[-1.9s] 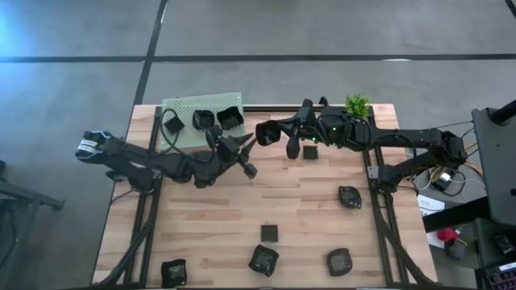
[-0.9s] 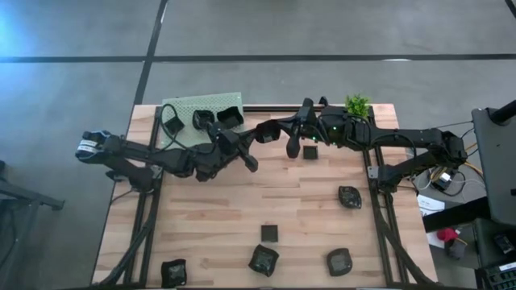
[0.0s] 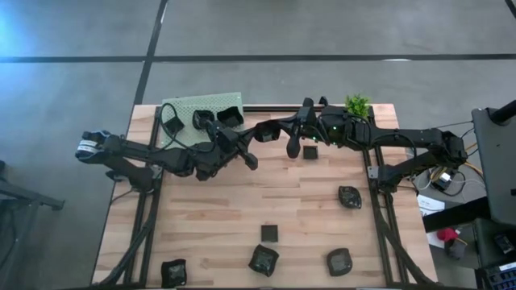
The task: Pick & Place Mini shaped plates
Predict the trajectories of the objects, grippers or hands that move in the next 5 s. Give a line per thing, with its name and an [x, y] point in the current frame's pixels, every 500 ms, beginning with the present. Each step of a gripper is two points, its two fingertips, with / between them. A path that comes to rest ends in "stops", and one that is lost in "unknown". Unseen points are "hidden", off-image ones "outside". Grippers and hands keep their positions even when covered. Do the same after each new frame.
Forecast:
black mini plate: [267, 131] [267, 131] [267, 131] [267, 133] [258, 131] [241, 127] [223, 122] [203, 117] stops
robot's left gripper: [256, 129]/[256, 129] [256, 130]/[256, 130] [256, 130]/[256, 130] [256, 130]/[256, 130] [254, 128]/[254, 128] [244, 127]/[244, 127] [208, 116]/[208, 116] [190, 113]/[190, 113] stops
robot's right gripper: [274, 123]/[274, 123] [274, 122]/[274, 122] [274, 122]/[274, 122] [273, 126]/[275, 120] [273, 128]/[276, 119] [285, 129]/[288, 120] [292, 130]/[295, 120] stops

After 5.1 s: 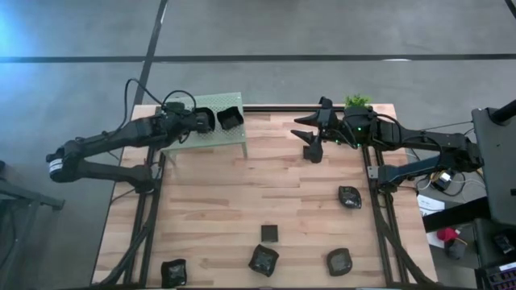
robot's left gripper: [192, 115]/[192, 115] [192, 115]/[192, 115] [191, 116]/[192, 116] [189, 115]/[193, 115] [202, 120]/[204, 121] [219, 158]/[219, 158] [237, 197]/[237, 197] [247, 220]/[247, 220] [254, 237]/[254, 237] [253, 244]/[253, 245] [253, 244]/[253, 249]
robot's right gripper: [292, 131]/[295, 122] [292, 131]/[295, 122] [292, 131]/[295, 122] [292, 131]/[295, 122] [293, 132]/[295, 126] [294, 135]/[294, 135] [293, 161]/[293, 161] [297, 187]/[297, 186] [295, 204]/[295, 204] [296, 210]/[296, 210] [296, 210]/[296, 210]

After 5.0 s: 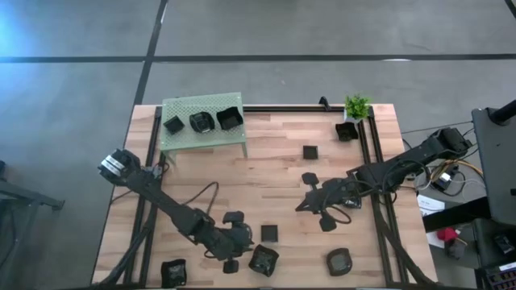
black mini plate: [264, 260] [264, 260] [264, 260] [264, 260] [264, 260] [263, 260] [262, 260] [258, 236] [250, 176] [238, 119] [231, 116]
robot's left gripper: [253, 244]/[253, 249] [255, 242]/[256, 246] [255, 242]/[257, 245] [257, 243]/[259, 247] [257, 243]/[259, 246] [258, 251]/[259, 254] [258, 249]/[258, 249] [255, 222]/[255, 222] [244, 164]/[244, 164] [227, 114]/[227, 114] [215, 110]/[215, 110]
robot's right gripper: [296, 210]/[296, 210] [296, 210]/[296, 210] [296, 210]/[296, 210] [296, 210]/[296, 210] [296, 210]/[296, 210] [296, 210]/[296, 210] [296, 210]/[296, 210] [296, 210]/[296, 210] [295, 210]/[295, 210] [294, 210]/[294, 210] [290, 182]/[290, 182]

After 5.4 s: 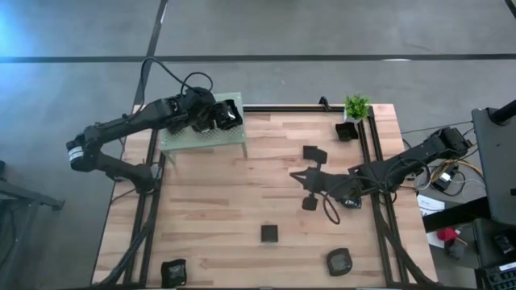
robot's left gripper: [214, 109]/[214, 109] [215, 110]/[215, 110] [215, 110]/[217, 109] [214, 104]/[217, 104] [223, 132]/[225, 134] [237, 179]/[238, 180] [244, 195]/[244, 195] stops
robot's right gripper: [290, 174]/[290, 174] [292, 166]/[293, 166] [293, 166]/[293, 166] [293, 166]/[293, 166] [294, 167]/[294, 167] [293, 171]/[293, 171] [306, 182]/[306, 182] [335, 188]/[335, 188] [338, 192]/[338, 192] [339, 194]/[339, 194] [338, 196]/[341, 193]

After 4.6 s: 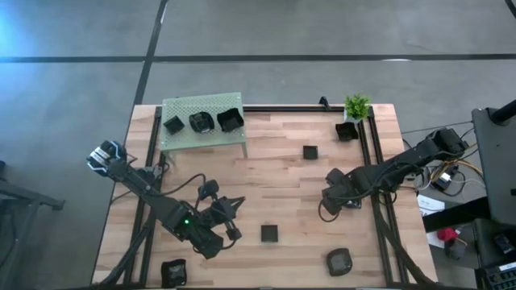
black mini plate: [349, 197] [349, 197] [349, 197] [350, 197] [350, 193] [336, 189] [295, 185] [270, 191] [268, 196] stops
robot's right gripper: [339, 194]/[339, 194] [339, 196]/[343, 193] [341, 196]/[344, 194] [338, 197]/[341, 195] [341, 197]/[342, 196] [326, 193]/[326, 193] [291, 192]/[291, 192] [271, 200]/[271, 200] [271, 206]/[271, 206] stops

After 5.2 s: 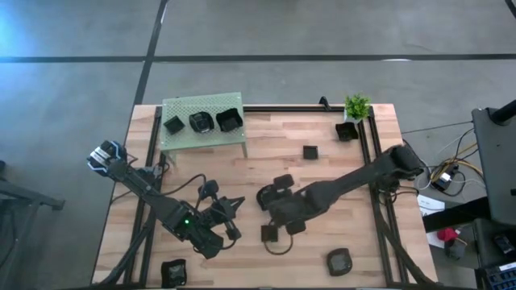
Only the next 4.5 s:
black mini plate: [268, 197] [268, 197] [268, 197] [268, 197] [268, 197] [268, 197] [269, 197] [269, 198] [257, 174] [237, 143]
robot's left gripper: [244, 197]/[244, 198] [246, 195]/[247, 196] [252, 190]/[255, 193] [253, 185]/[256, 187] [258, 186]/[261, 188] [259, 190]/[262, 192] [260, 192]/[262, 194] [262, 191]/[262, 191] [251, 171]/[251, 171] [225, 138]/[225, 138]
robot's right gripper: [279, 205]/[278, 201] [298, 196]/[297, 192] [307, 190]/[307, 186] stops

